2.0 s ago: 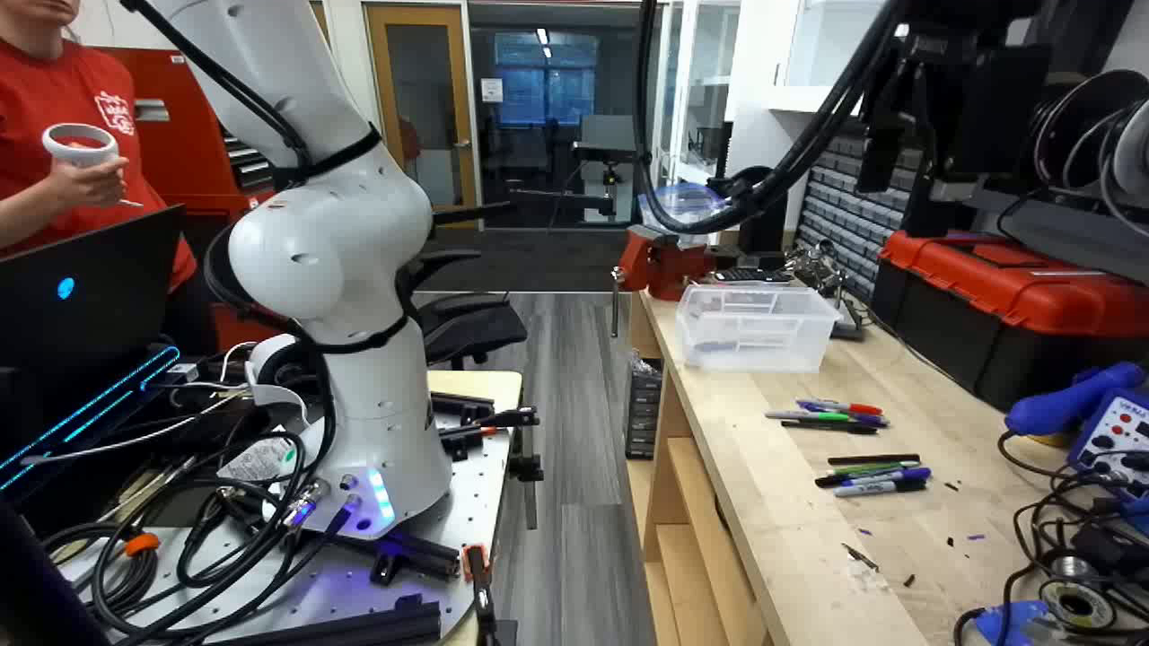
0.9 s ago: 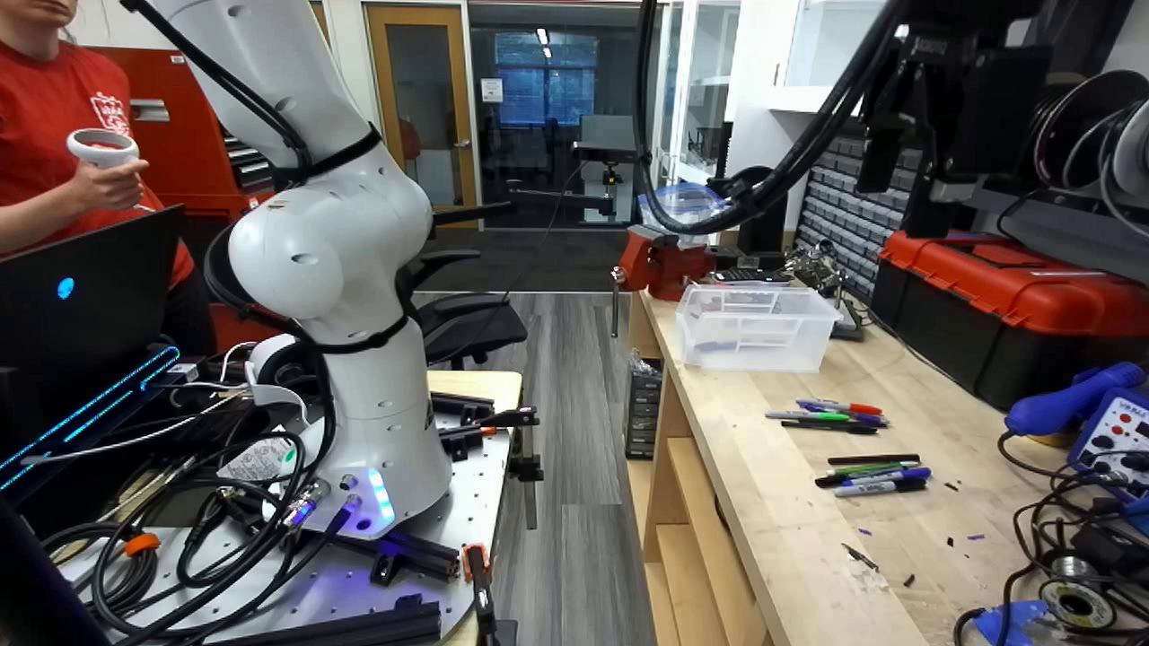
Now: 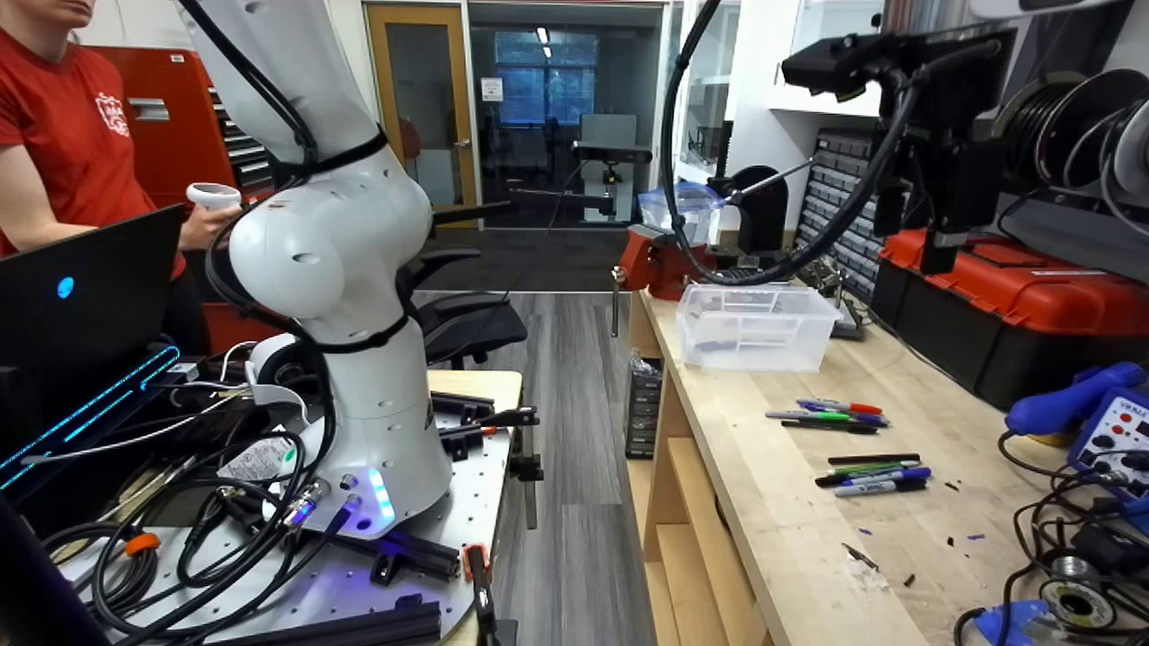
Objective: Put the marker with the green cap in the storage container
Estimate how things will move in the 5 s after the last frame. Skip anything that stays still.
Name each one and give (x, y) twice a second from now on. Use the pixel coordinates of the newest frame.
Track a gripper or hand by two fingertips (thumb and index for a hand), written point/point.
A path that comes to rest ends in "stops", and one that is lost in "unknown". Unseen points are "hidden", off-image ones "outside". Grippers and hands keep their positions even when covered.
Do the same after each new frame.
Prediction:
white VR controller: (214, 206) (217, 208) (84, 93) (128, 132) (159, 155) (188, 174) (217, 193) (179, 176) (131, 153) (153, 166) (163, 181)
human hand: (212, 201)/(246, 210) (214, 202)/(246, 209) (90, 86)/(133, 92) (130, 125)/(173, 133) (160, 148)/(200, 157) (188, 167)/(224, 176) (215, 186)/(248, 195) (178, 168)/(216, 177) (131, 144)/(176, 153) (154, 158)/(195, 166) (166, 172)/(204, 182)
gripper: (937, 273)/(889, 238) (904, 316)/(863, 283) (899, 322)/(858, 289) (893, 326)/(852, 293) (858, 348)/(824, 316) (838, 360)/(809, 328) (828, 378)/(802, 349) (830, 379)/(804, 351) (812, 388)/(788, 360) (789, 395)/(768, 368) (789, 402)/(769, 376)

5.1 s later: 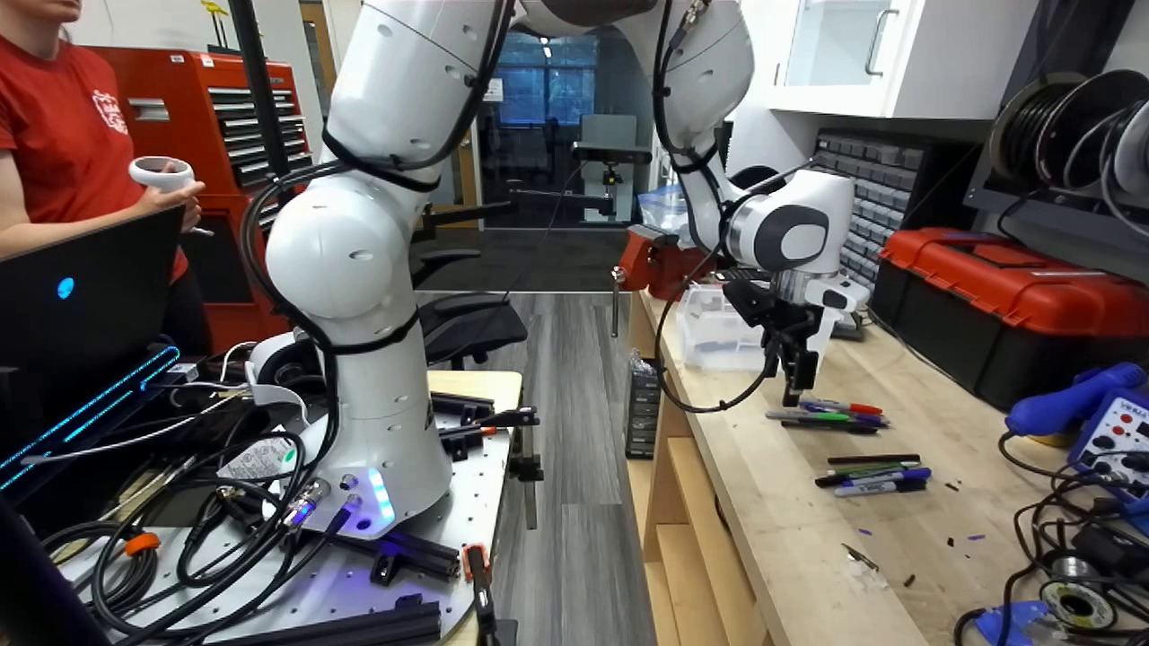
marker with green cap: (808, 416) (808, 416) (808, 416) (809, 410) (824, 395) (839, 356) (826, 299) (796, 263) (776, 266) (763, 286) (750, 306)
white VR controller: (163, 183) (158, 192) (154, 188) (136, 173) (110, 133) (111, 98) (144, 74) (171, 78) (188, 95) (200, 114) (212, 132)
human hand: (167, 174)/(205, 185) (161, 181)/(195, 195) (156, 178)/(190, 192) (136, 162)/(173, 175) (108, 122)/(148, 131) (111, 89)/(150, 95) (142, 67)/(180, 68) (169, 70)/(206, 75) (186, 87)/(223, 93) (199, 107)/(237, 111) (212, 127)/(251, 129)
gripper: (790, 404)/(770, 378) (792, 422)/(774, 394) (789, 424)/(779, 406) (786, 415)/(784, 411) (799, 408)/(797, 403) (824, 370)/(821, 365) (812, 312)/(809, 308) (779, 271)/(777, 267) (747, 268)/(745, 265) (727, 303)/(725, 299) (726, 325)/(723, 320)

